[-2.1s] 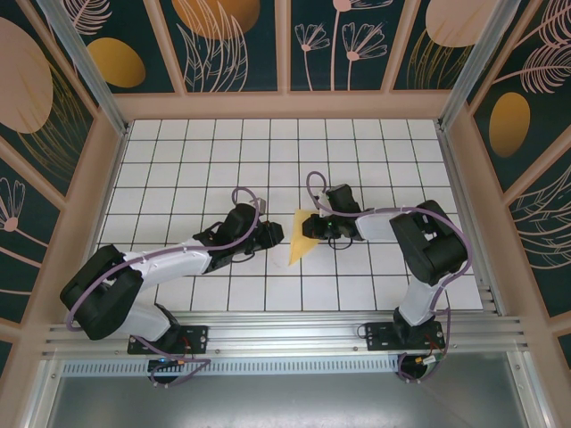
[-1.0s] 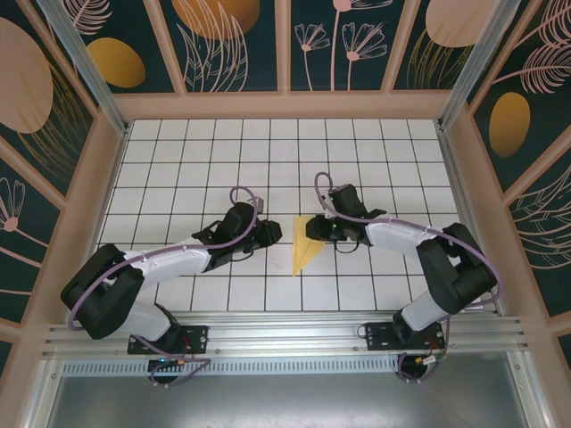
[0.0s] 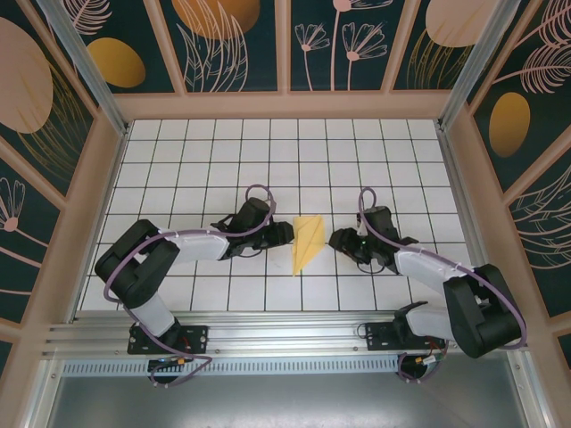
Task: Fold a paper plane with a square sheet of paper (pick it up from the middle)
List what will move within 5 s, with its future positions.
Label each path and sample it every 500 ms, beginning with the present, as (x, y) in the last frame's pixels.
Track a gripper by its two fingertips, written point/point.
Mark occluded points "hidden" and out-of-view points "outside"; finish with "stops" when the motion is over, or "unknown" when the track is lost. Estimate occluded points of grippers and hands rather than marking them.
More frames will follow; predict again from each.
robot's left gripper: (280, 236)/(292, 233) (293, 240)/(300, 238) (302, 240)/(304, 240) (299, 244)/(300, 244) (298, 245)/(299, 245) (298, 245)/(301, 245) (295, 238)/(299, 237) (294, 245)/(295, 244) (297, 247)/(298, 247) stops
robot's right gripper: (331, 242)/(341, 249) (320, 241)/(330, 247) (320, 240)/(329, 246) (319, 237)/(328, 243) (314, 236)/(323, 242) (315, 236)/(324, 241) (316, 238)/(326, 243) (315, 237)/(325, 243) (310, 237)/(319, 243) (319, 233)/(329, 240) (318, 238)/(327, 244)

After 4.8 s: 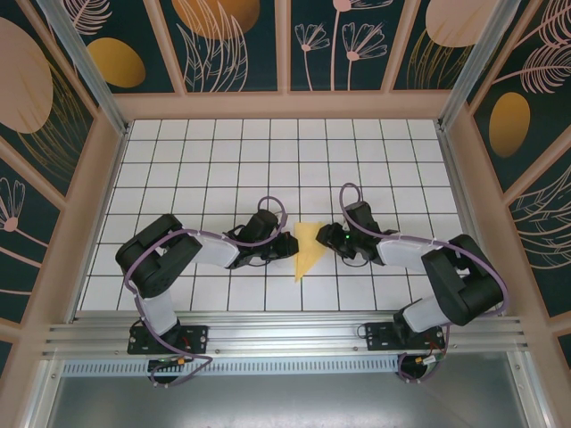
yellow folded paper: (310, 246) (310, 244) (309, 243) (307, 241) (314, 224) (315, 229) (308, 238) (300, 237) stops
robot's left gripper: (297, 248)/(298, 247) (299, 248)/(301, 248) (299, 251)/(300, 250) (297, 251)/(299, 250) (284, 234)/(290, 232) (265, 229)/(272, 226) (248, 224)/(256, 220) (269, 229)/(277, 225) (276, 238)/(285, 233) stops
robot's right gripper: (318, 238)/(328, 244) (309, 242)/(318, 247) (303, 238)/(312, 244) (306, 244)/(307, 244) (310, 219)/(311, 219) (326, 226)/(327, 226) (285, 232)/(305, 230) (311, 242)/(312, 242) (316, 244)/(317, 245) (319, 240)/(320, 241) (311, 246)/(313, 246)

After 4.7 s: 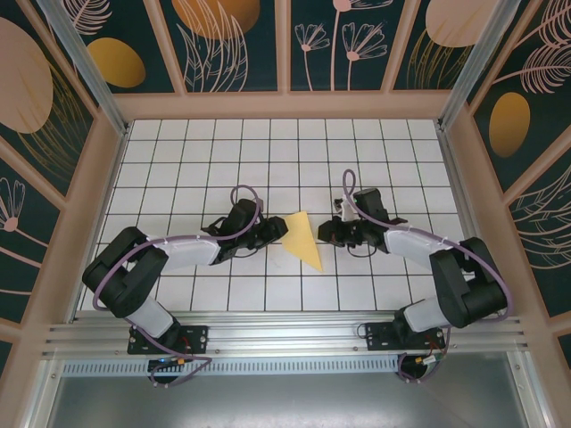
yellow folded paper: (300, 237) (301, 238) (302, 238) (302, 235) (302, 232) (300, 231) (299, 230) (297, 230) (294, 230) stops
robot's left gripper: (275, 234)/(286, 228) (275, 237)/(286, 230) (286, 240)/(297, 232) (296, 235)/(300, 233) (297, 231)/(297, 231) (298, 229)/(298, 229) (297, 230)/(298, 229) (295, 228)/(296, 228) (278, 219)/(291, 210) (268, 224)/(281, 216) (284, 228)/(295, 221)
robot's right gripper: (316, 235)/(317, 236) (315, 247)/(316, 248) (316, 247)/(318, 247) (316, 246)/(318, 247) (316, 240)/(324, 240) (306, 258)/(317, 248) (305, 248)/(312, 242) (308, 245)/(309, 245) (299, 246)/(300, 245) stops

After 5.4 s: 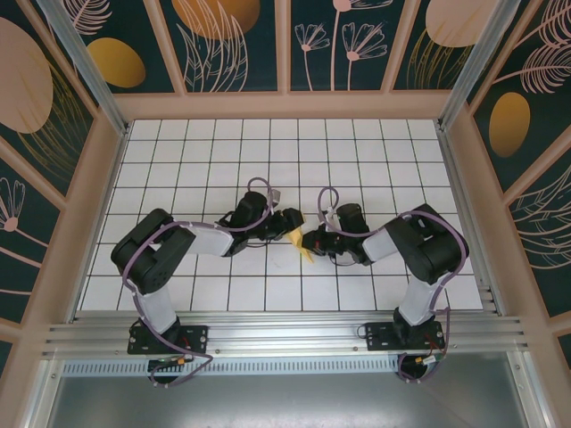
robot's right gripper: (299, 244)/(299, 244) (299, 243)/(300, 244) (304, 247)/(306, 249) (307, 251)/(309, 253) (309, 246)/(310, 247) (301, 244)/(302, 244) (307, 252)/(307, 252) (312, 260)/(313, 260) (298, 251)/(299, 251) (308, 259)/(308, 259) (313, 261)/(314, 261)

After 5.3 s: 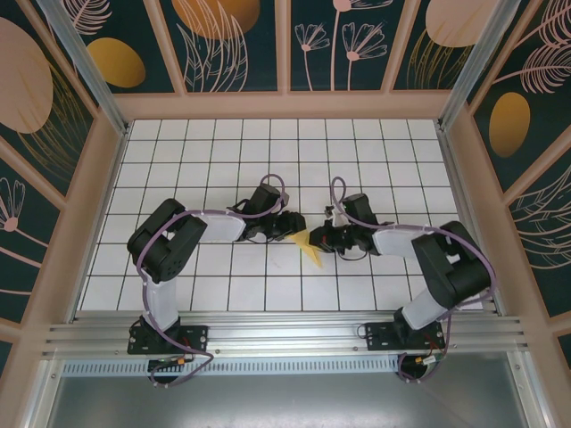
yellow folded paper: (299, 235) (299, 235) (299, 235) (300, 237) (300, 237) (296, 238) (291, 239) (288, 240) (287, 241) (291, 235) (299, 226)
robot's left gripper: (296, 232)/(305, 228) (295, 231)/(304, 227) (292, 226)/(301, 222) (268, 204)/(278, 199) (272, 206)/(285, 201) (276, 225)/(290, 219) (278, 229)/(285, 225) (277, 232)/(279, 231) (278, 232)/(279, 231) (269, 223)/(279, 218) (256, 224)/(267, 219)
robot's right gripper: (306, 242)/(307, 243) (309, 251)/(309, 251) (309, 251)/(309, 252) (309, 251)/(309, 252) (312, 220)/(317, 222) (308, 243)/(314, 246) (295, 251)/(301, 253) (293, 245)/(300, 246) (287, 248)/(295, 249) (294, 232)/(295, 232) (298, 230)/(303, 230)

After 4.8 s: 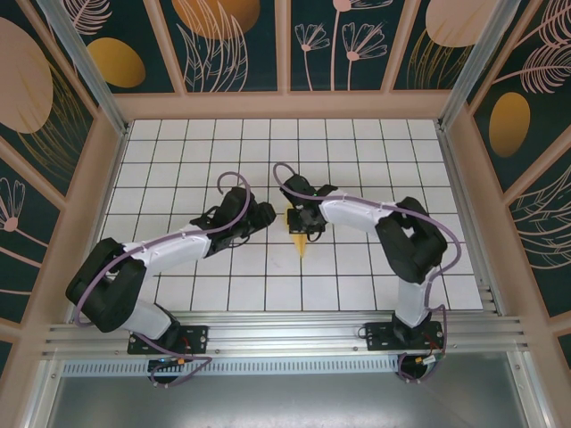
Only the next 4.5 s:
yellow folded paper: (299, 226) (300, 225) (300, 220) (301, 219) (301, 219) (298, 220) (295, 221) (297, 213) (304, 202) (307, 203)
robot's left gripper: (260, 217)/(271, 212) (255, 223)/(266, 218) (241, 216)/(255, 210) (175, 209)/(199, 196) (157, 216)/(182, 201) (166, 216)/(191, 202) (167, 212)/(192, 198) stops
robot's right gripper: (299, 228)/(302, 228) (297, 231)/(303, 230) (295, 199)/(310, 199) (374, 185)/(392, 192) (314, 206)/(327, 209) (300, 217)/(315, 219) (294, 225)/(305, 226) (294, 222)/(295, 222) (309, 207)/(310, 207) (306, 208)/(312, 208)

